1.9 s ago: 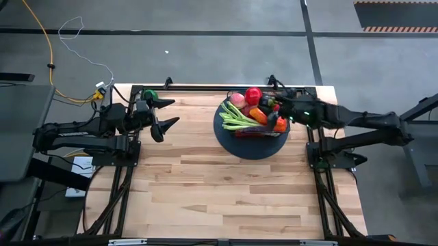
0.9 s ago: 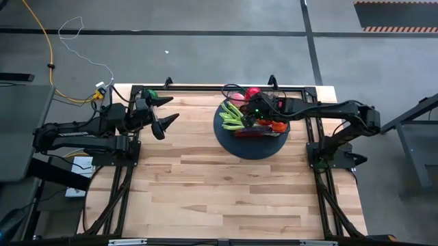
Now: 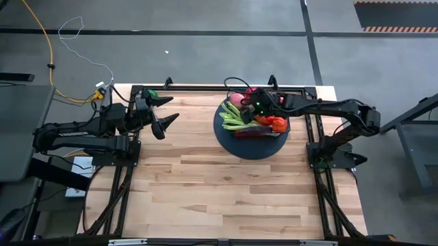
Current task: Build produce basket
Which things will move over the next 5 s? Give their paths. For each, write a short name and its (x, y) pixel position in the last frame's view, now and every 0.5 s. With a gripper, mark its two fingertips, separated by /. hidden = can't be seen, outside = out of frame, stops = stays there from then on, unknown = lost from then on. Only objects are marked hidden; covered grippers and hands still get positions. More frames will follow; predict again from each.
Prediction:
robot's left gripper: (174, 99)/(179, 114) (174, 99)/(179, 114) (175, 101)/(179, 115) (175, 100)/(179, 115) (175, 100)/(179, 115) (175, 100)/(179, 115) (175, 101)/(179, 115) (164, 87)/(176, 94) (149, 87)/(164, 87) (145, 102)/(158, 95) (145, 100)/(156, 91)
robot's right gripper: (242, 112)/(254, 104) (249, 109)/(261, 100) (255, 122)/(257, 109) (258, 124)/(257, 111) (258, 126)/(257, 110) (258, 130)/(257, 112) stops

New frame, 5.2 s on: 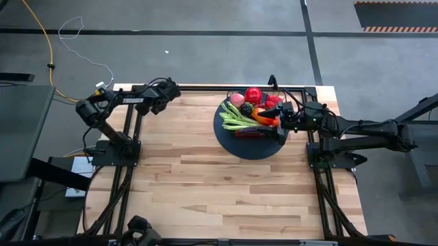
robot's left gripper: (144, 99)/(155, 90) (144, 104)/(155, 95) (146, 106)/(153, 100) (150, 109)/(151, 108) (158, 112)/(158, 112) (171, 125)/(171, 125) (166, 105)/(167, 105) (151, 89)/(157, 86) (150, 84)/(153, 82) (152, 84)/(152, 84) (166, 81)/(166, 81)

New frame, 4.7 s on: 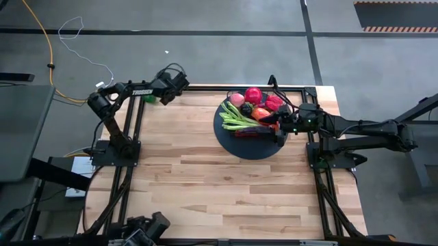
green lime: (149, 96) (149, 96) (149, 96) (149, 96) (149, 96) (149, 96) (149, 113) (165, 163) (162, 180) hidden hidden
robot's left gripper: (159, 86)/(159, 86) (157, 75)/(157, 75) (147, 89)/(147, 89) (143, 85)/(143, 85) (151, 90)/(151, 90) (145, 88)/(145, 88) (153, 96)/(153, 96) (173, 101)/(173, 101) (185, 141)/(185, 141) (166, 165)/(168, 169) (163, 148)/(169, 158)
robot's right gripper: (257, 133)/(258, 121) (257, 133)/(258, 122) (257, 133)/(258, 121) (257, 134)/(259, 123) (257, 139)/(258, 127) (259, 148)/(258, 136) (258, 149)/(259, 138) (258, 148)/(259, 137) (258, 148)/(259, 137) (257, 143)/(260, 133) (258, 145)/(263, 135)

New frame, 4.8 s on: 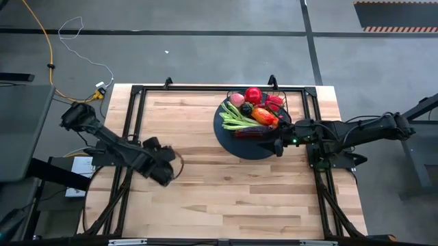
green lime: hidden hidden (152, 174) (150, 174) (150, 172) hidden hidden hidden hidden (179, 141) (188, 108)
robot's left gripper: (164, 153)/(168, 162) (160, 150)/(167, 159) (160, 150)/(165, 160) (157, 142)/(163, 158) (156, 148)/(162, 164) (154, 157)/(156, 174) (152, 158)/(157, 174) (157, 153)/(160, 169) (156, 155)/(158, 166) (178, 135)/(182, 147) (190, 102)/(194, 113)
robot's right gripper: (258, 144)/(262, 135) (259, 146)/(263, 136) (259, 145)/(263, 136) (258, 141)/(264, 133) (258, 141)/(264, 133) (258, 141)/(264, 133) (258, 141)/(264, 134) (258, 140)/(264, 133) (258, 141)/(265, 133) (258, 139)/(265, 131) (256, 136)/(259, 124)

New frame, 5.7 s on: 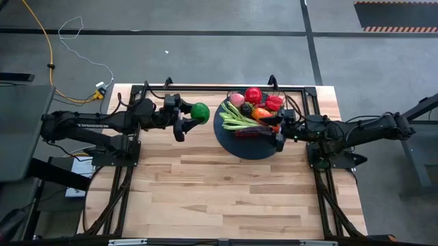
green lime: (200, 113) (214, 110) (226, 112) (229, 113) (229, 113) (229, 113) (229, 113) (236, 116) (242, 120) (248, 123) (249, 121)
robot's left gripper: (203, 108)/(204, 119) (217, 106)/(217, 114) (230, 109)/(231, 117) (231, 110)/(232, 119) (231, 110)/(232, 119) (231, 110)/(232, 119) (231, 110)/(232, 119) (234, 113)/(235, 123) (250, 117)/(251, 128) (251, 117)/(252, 128) (249, 111)/(252, 125)
robot's right gripper: (256, 133)/(259, 120) (247, 127)/(251, 115) (246, 117)/(249, 106) (246, 116)/(249, 105) (245, 118)/(249, 105) (246, 121)/(247, 109) (246, 125)/(246, 112) (246, 129)/(246, 114) (246, 127)/(246, 113) (246, 127)/(246, 116) (246, 124)/(246, 114)

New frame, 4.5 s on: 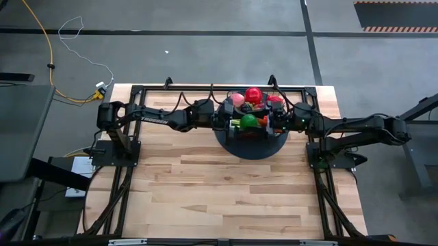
green lime: (248, 123) (249, 121) (252, 119) (261, 112) (267, 108) stops
robot's left gripper: (251, 117)/(252, 128) (249, 112)/(252, 125) (249, 108)/(252, 125) (228, 94)/(232, 110) (203, 82)/(209, 94) (192, 80)/(198, 92) (186, 82)/(191, 96) (191, 91)/(193, 107) (191, 93)/(194, 112) (191, 94)/(194, 109) (193, 102)/(193, 102)
robot's right gripper: (246, 127)/(246, 115) (246, 124)/(246, 115) (246, 123)/(247, 114) (256, 115)/(260, 105) (259, 105)/(266, 95) (257, 106)/(264, 96) (259, 109)/(266, 100) (258, 113)/(268, 99) (264, 114)/(271, 100) (267, 114)/(271, 101) (275, 107)/(275, 106)

